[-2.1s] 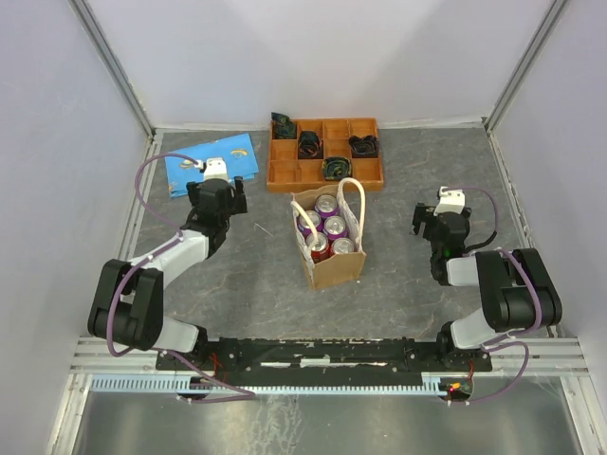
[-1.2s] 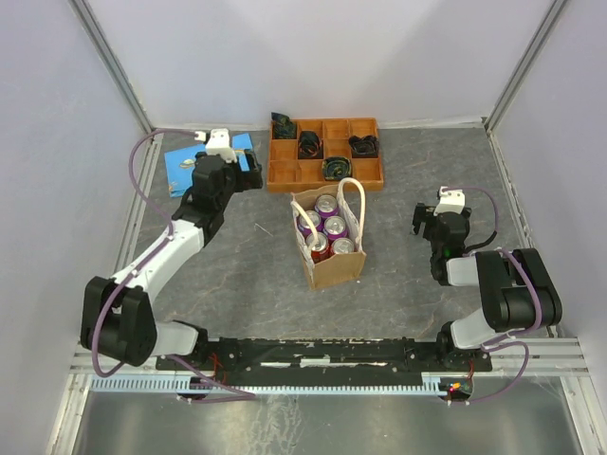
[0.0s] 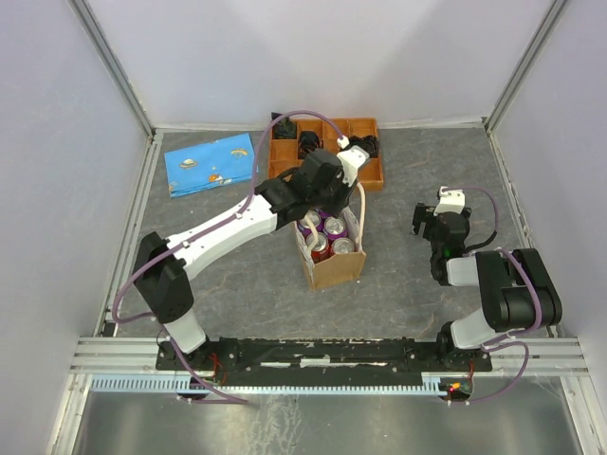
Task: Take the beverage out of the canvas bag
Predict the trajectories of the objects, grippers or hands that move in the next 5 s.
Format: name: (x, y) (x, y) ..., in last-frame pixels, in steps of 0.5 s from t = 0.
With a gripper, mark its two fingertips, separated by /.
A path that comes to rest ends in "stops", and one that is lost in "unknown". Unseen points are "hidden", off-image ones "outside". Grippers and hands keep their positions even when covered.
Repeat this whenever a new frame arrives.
red soda can: (341, 256) (341, 256) (341, 256) hidden hidden hidden hidden hidden hidden (335, 228) (303, 191)
robot's left gripper: (342, 200)/(348, 204) (327, 229)/(339, 240) (329, 240)/(344, 258) (333, 240)/(352, 261) (337, 238)/(356, 259) (338, 241)/(355, 259) (336, 243)/(355, 262) (337, 243)/(354, 261) (340, 231)/(358, 249) (338, 208)/(358, 227) (285, 153)/(312, 166)

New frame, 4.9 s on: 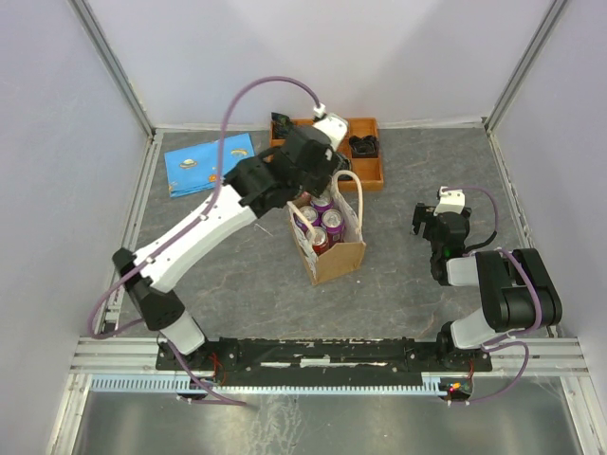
red soda can: (303, 191) hidden (249, 206) (255, 210) stops
robot's left gripper: (295, 161)/(321, 176) (223, 155)/(251, 160) (235, 192)/(260, 193) (238, 200)/(262, 200) (241, 203)/(265, 202) (240, 203)/(267, 202) (239, 180)/(271, 178) (301, 138)/(334, 154) (322, 190)/(346, 211) (324, 210)/(344, 230) (325, 213)/(346, 234)

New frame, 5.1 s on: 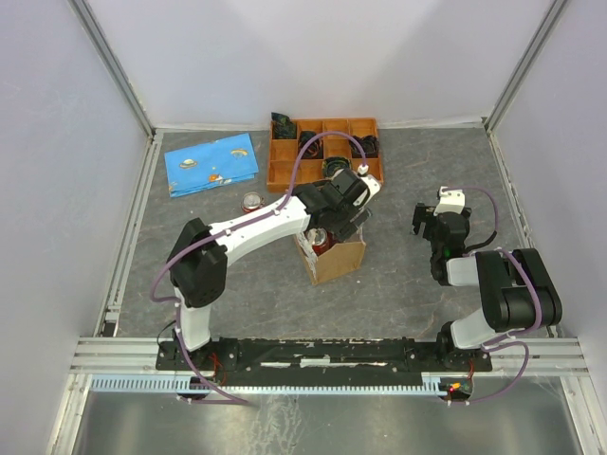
purple soda can: hidden hidden (332, 228) (332, 228) (332, 228) (332, 228) (332, 227) (331, 214) (325, 200) hidden (252, 217)
robot's left gripper: (325, 212)/(346, 233) (324, 209)/(344, 230) (323, 209)/(344, 229) (323, 210)/(344, 230) (326, 214)/(344, 232) (325, 215)/(343, 232) (325, 215)/(343, 232) (328, 195)/(348, 212) (311, 168)/(332, 186) (257, 143)/(284, 157) (237, 201)/(263, 211)

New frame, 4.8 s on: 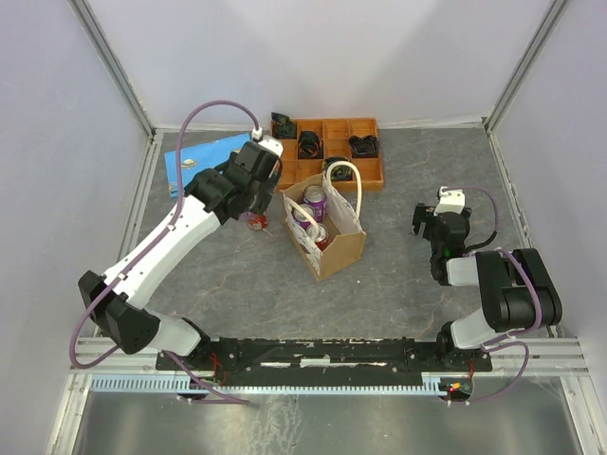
purple soda can: (248, 206) (258, 231) (263, 241) stops
robot's left gripper: (231, 190)/(258, 201) (243, 222)/(268, 229) (248, 233)/(272, 239) (249, 233)/(273, 239) (243, 217)/(275, 224) (274, 146)/(299, 153) (336, 192)/(346, 199) (312, 217)/(328, 228) (305, 223)/(327, 237) (307, 230)/(328, 245) (307, 233)/(329, 248)

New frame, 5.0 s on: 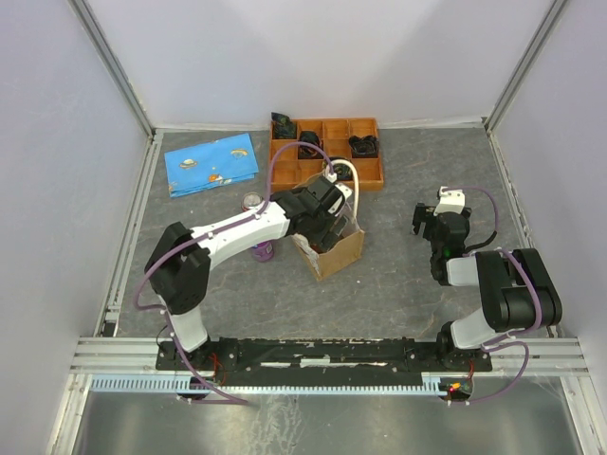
red soda can: (318, 241) (318, 241) (321, 240) hidden hidden hidden (216, 207) (224, 215) stops
robot's left gripper: (308, 233)/(330, 248) (310, 234)/(330, 248) (315, 232)/(335, 247) (321, 192)/(344, 208) (274, 170)/(301, 184) (193, 183)/(224, 186) (199, 203)/(226, 202) (209, 213)/(234, 211) (213, 214)/(237, 212) (207, 212)/(238, 210) (205, 185)/(236, 182)

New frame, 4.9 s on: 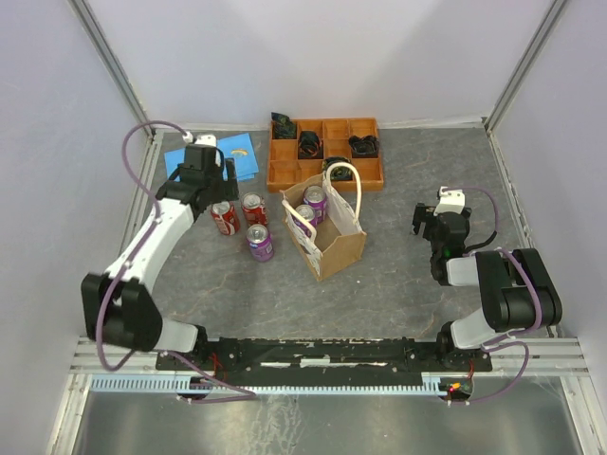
purple soda can: (304, 223) (304, 223) (304, 223) (304, 223) (304, 223) (304, 223) (304, 223) (304, 223) (312, 211) (303, 187) hidden
robot's left gripper: (203, 195)/(233, 191) (274, 155)/(307, 166) (304, 175)/(333, 192) (296, 190)/(324, 208) (294, 198)/(321, 216) (293, 207)/(319, 224) (297, 212)/(321, 229) (299, 214)/(319, 227) (308, 198)/(330, 213) (291, 165)/(317, 180) (223, 155)/(255, 164)

